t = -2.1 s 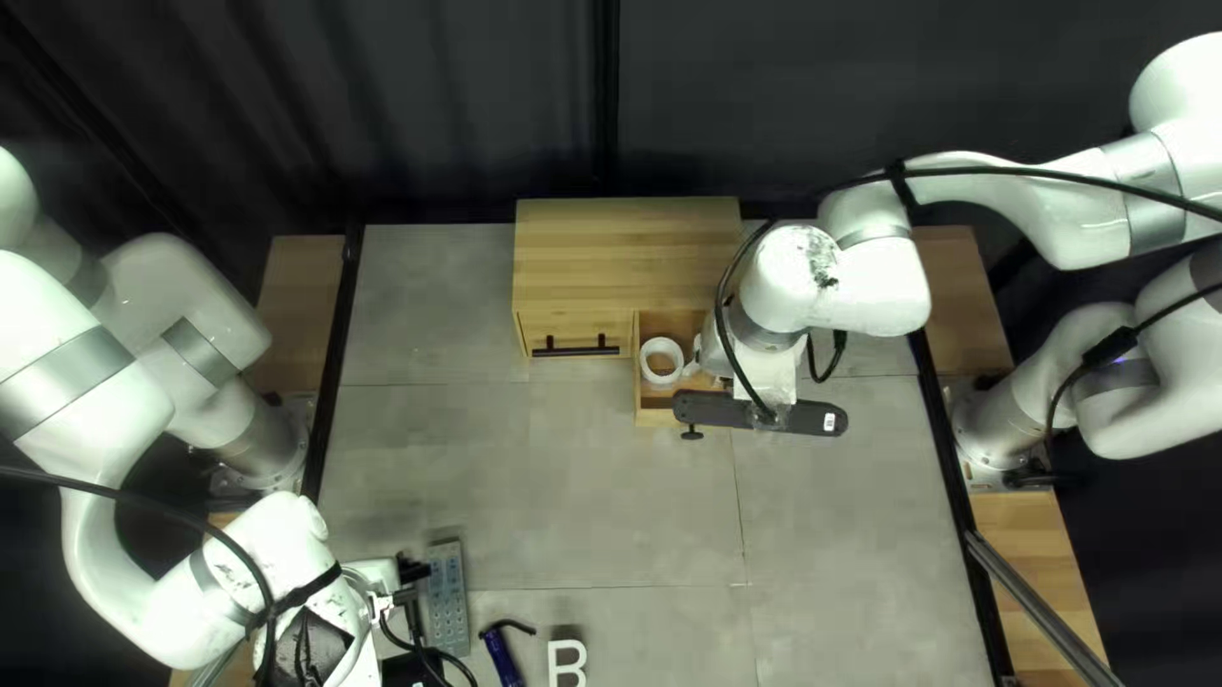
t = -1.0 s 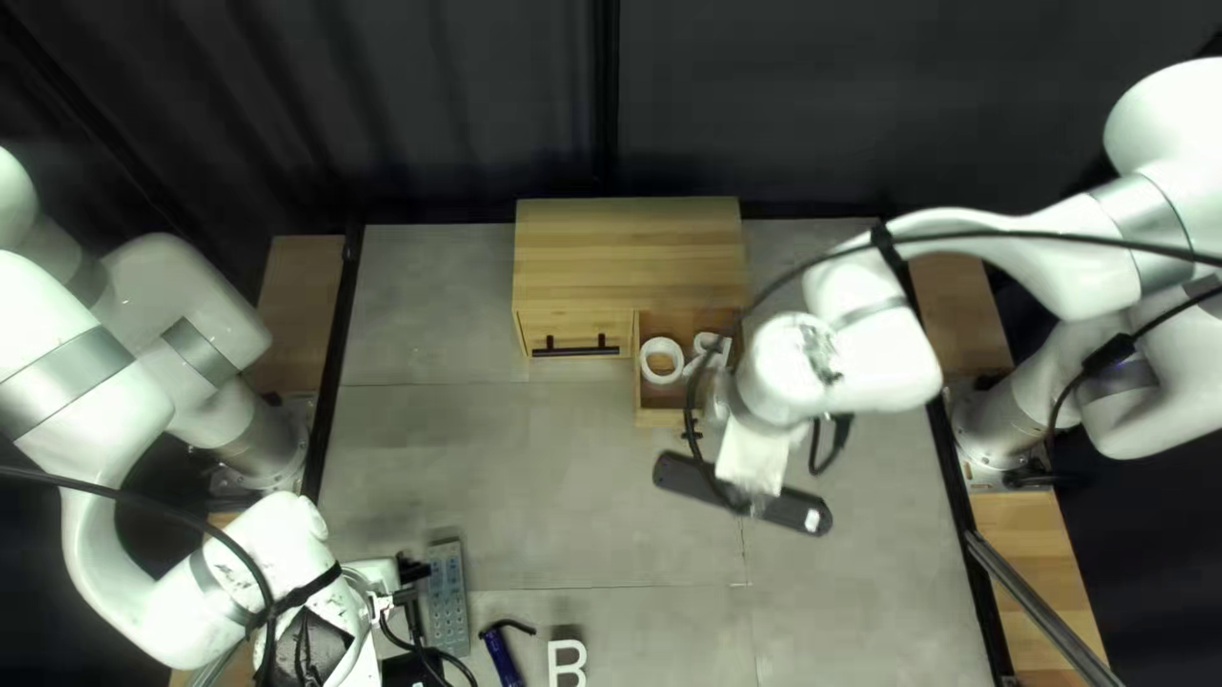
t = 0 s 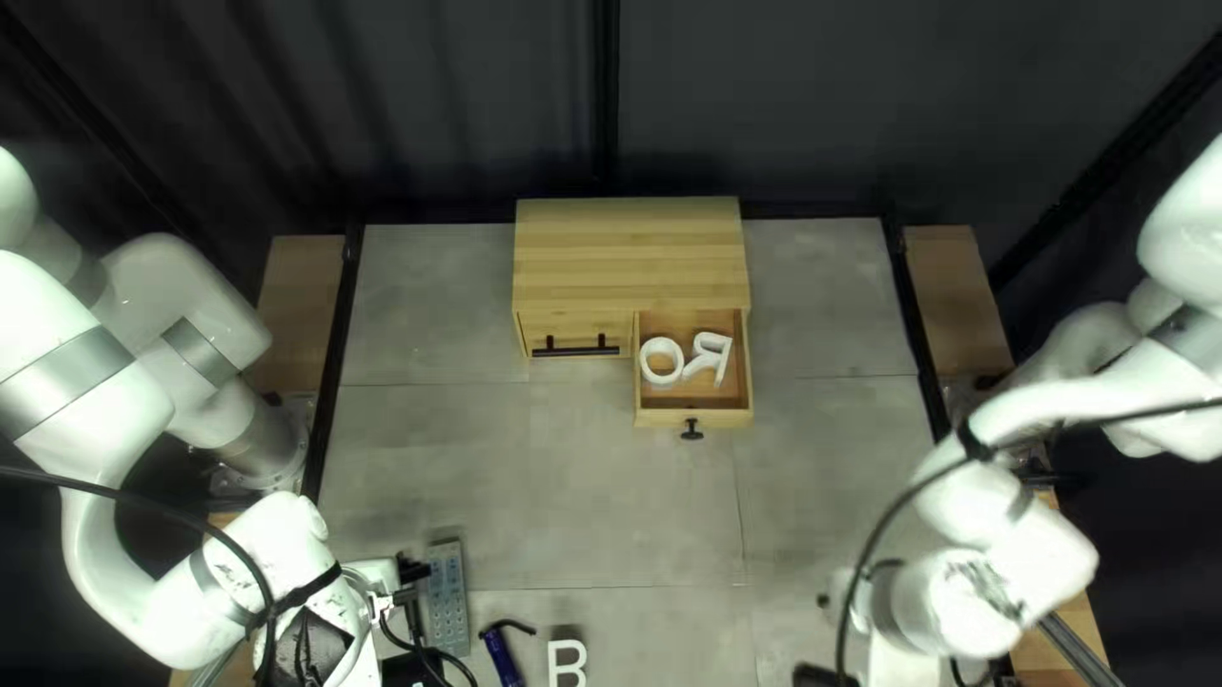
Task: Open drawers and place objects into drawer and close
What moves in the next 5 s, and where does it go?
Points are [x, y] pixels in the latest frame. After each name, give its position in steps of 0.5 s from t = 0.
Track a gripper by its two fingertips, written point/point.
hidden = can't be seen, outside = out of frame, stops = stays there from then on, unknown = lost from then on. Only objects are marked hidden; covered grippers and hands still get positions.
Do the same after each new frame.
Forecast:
left gripper: [344, 593]/[409, 582] [344, 593]/[409, 582] [344, 593]/[409, 582] [344, 593]/[409, 582] [376, 604]/[438, 588] [423, 654]/[483, 633] [445, 671]/[502, 650] [459, 677]/[514, 656] [472, 680]/[523, 660] [479, 673]/[520, 657] [487, 666]/[518, 655]
right gripper: [825, 595]/[882, 609] [838, 618]/[897, 628] [852, 640]/[912, 647] [857, 649]/[918, 655] stops

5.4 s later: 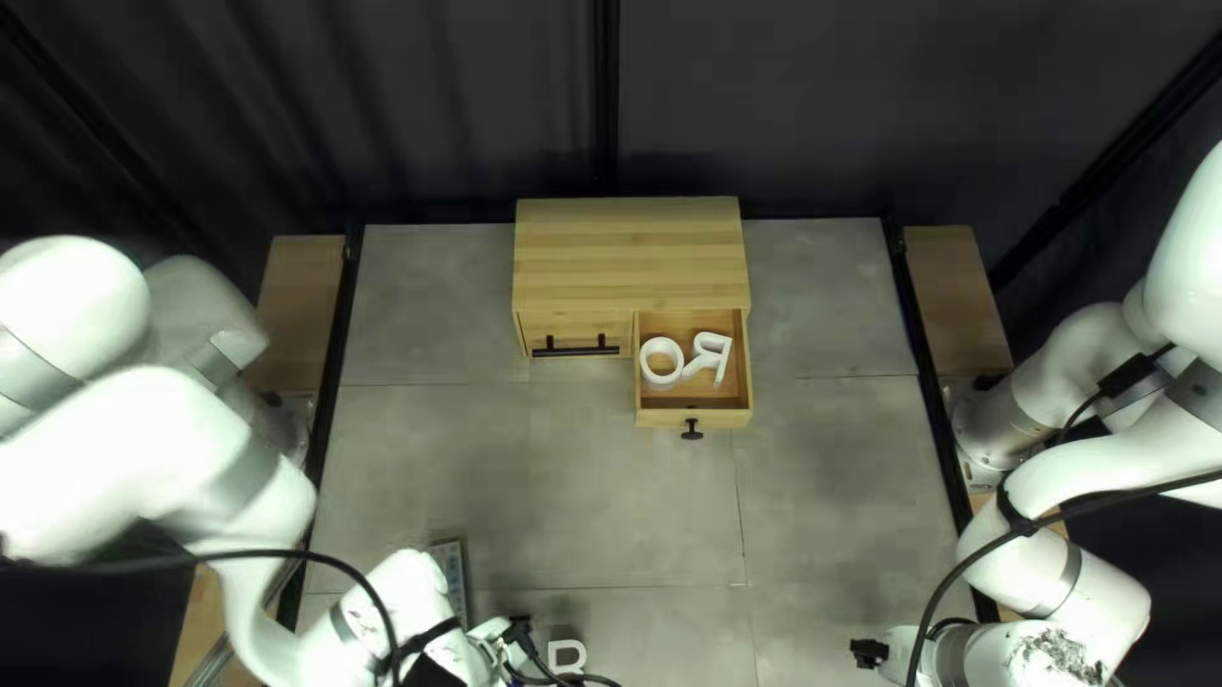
blue lighter with black neck: [504, 649] hidden hidden hidden hidden [641, 420] [686, 397] [697, 388] stops
left gripper: [493, 660]/[516, 653] [512, 610]/[535, 605] [531, 559]/[554, 557] [553, 512]/[576, 513] [586, 475]/[609, 478] [629, 424]/[652, 430] [675, 401]/[697, 406] [683, 390]/[711, 393] [681, 383]/[716, 386] [680, 376]/[721, 378] [635, 413]/[691, 419]

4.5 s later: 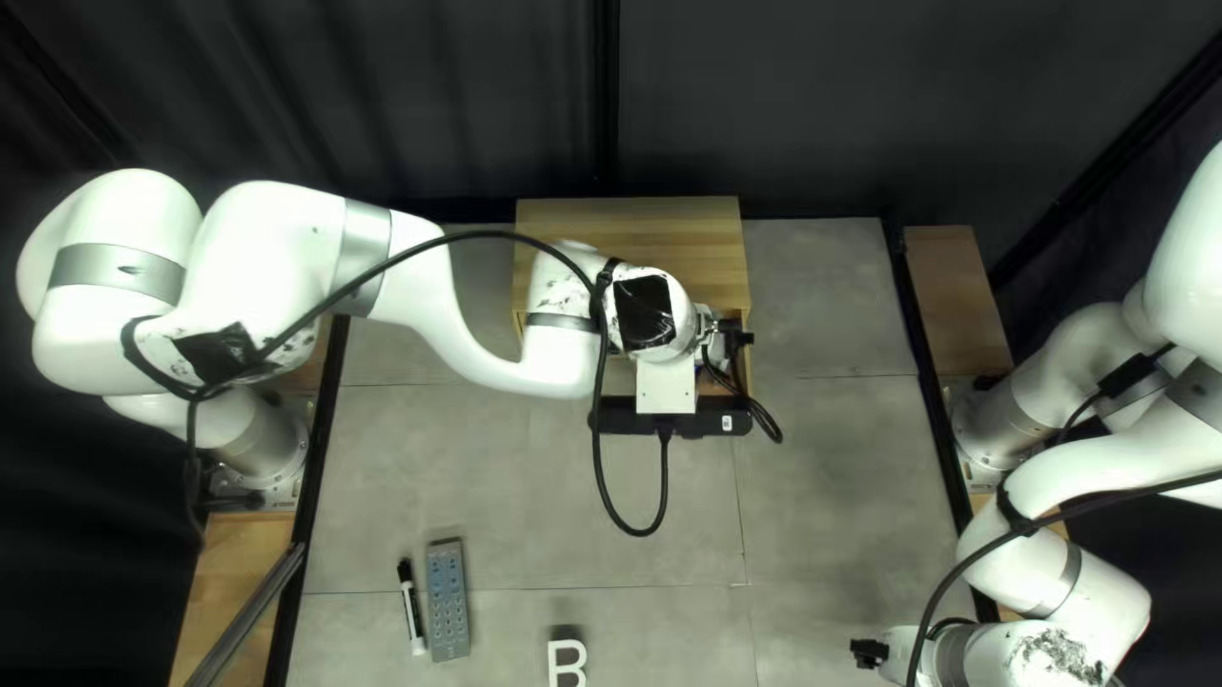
left gripper: [680, 376]/[722, 378] [633, 415]/[689, 422] [578, 466]/[642, 479] [523, 556]/[587, 567] [469, 630]/[534, 640] [418, 655]/[483, 665] [382, 672]/[446, 683] [388, 665]/[450, 675] [395, 658]/[454, 667] [398, 648]/[454, 655] [395, 634]/[449, 639]

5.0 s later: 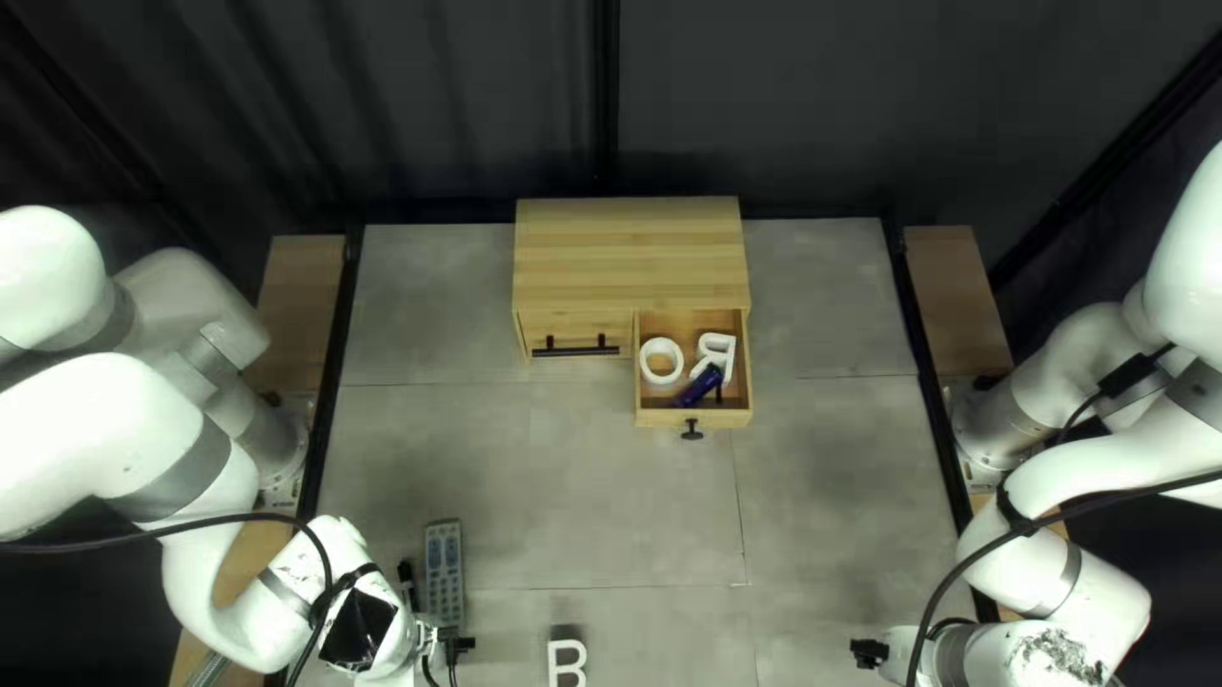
white marker with black cap: [410, 607] [410, 607] [410, 607] [411, 607] [411, 605] [437, 576] [538, 492] [616, 429] [657, 414] [682, 384] [685, 381]
gray remote control: [445, 580] [441, 556] [441, 546] stops
left gripper: [395, 634]/[449, 639] [396, 608]/[443, 610] [396, 604]/[441, 602] [396, 611]/[430, 611] [404, 609]/[419, 609] [429, 580]/[445, 580] [530, 500]/[547, 496] [608, 434]/[623, 433] [650, 416]/[665, 418] [675, 384]/[690, 388] [678, 379]/[693, 383]

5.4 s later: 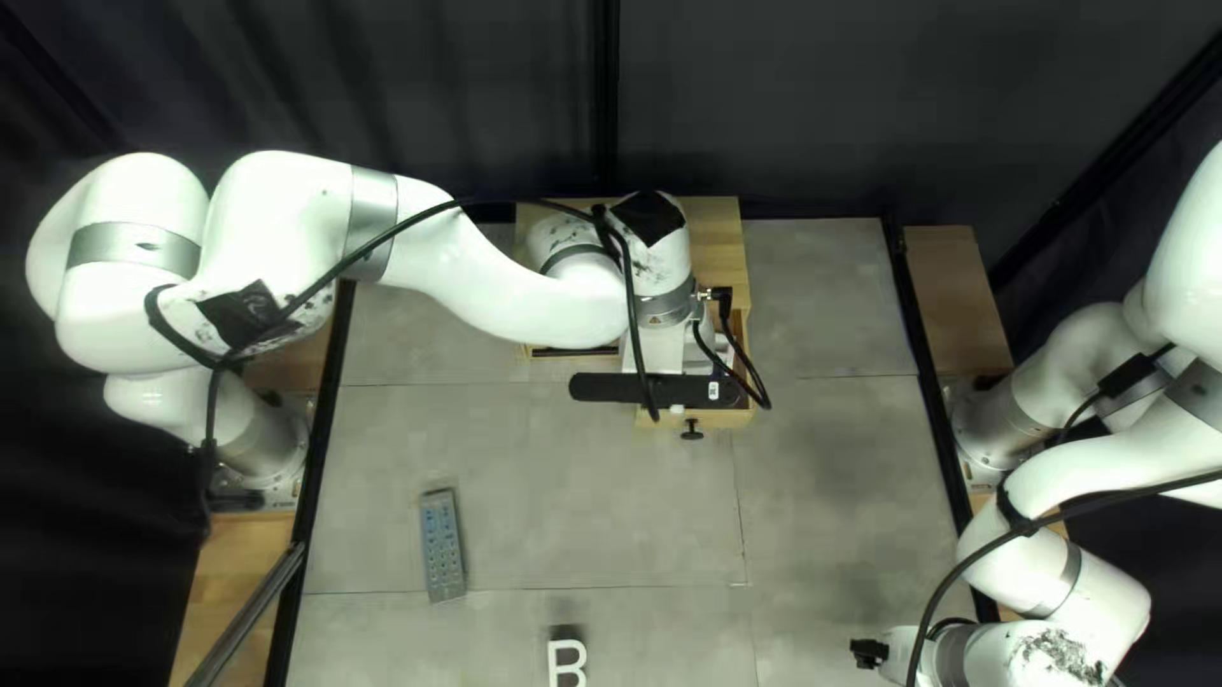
left gripper: [680, 376]/[695, 380] [671, 376]/[702, 378] [668, 368]/[708, 368] [671, 357]/[713, 357] [638, 400]/[682, 401] [596, 456]/[643, 458] [554, 511]/[603, 515] [484, 586]/[534, 584] [423, 628]/[472, 626] [407, 639]/[456, 635] [407, 639]/[456, 635]
right gripper: [857, 649]/[918, 655] [857, 649]/[918, 655] [857, 649]/[918, 655] [857, 649]/[918, 655] [857, 649]/[918, 655] [857, 649]/[918, 655] [857, 649]/[918, 655] [857, 649]/[918, 655] [857, 649]/[918, 655] [853, 645]/[914, 651] [827, 615]/[888, 620]

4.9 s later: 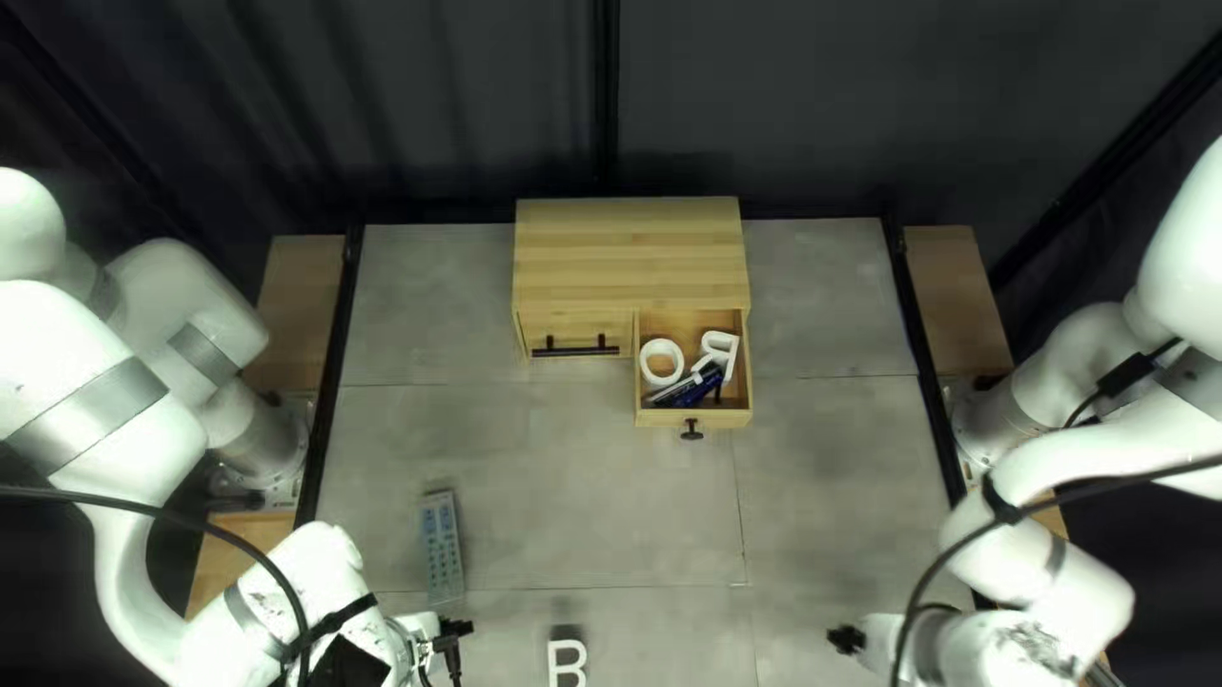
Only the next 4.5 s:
right gripper: [838, 632]/[899, 637] [792, 561]/[853, 567] [747, 490]/[806, 496] [734, 489]/[793, 493] [709, 471]/[769, 475] [680, 466]/[739, 468] [667, 464]/[727, 466] [663, 455]/[722, 457] [664, 449]/[723, 451] [666, 445]/[724, 447]

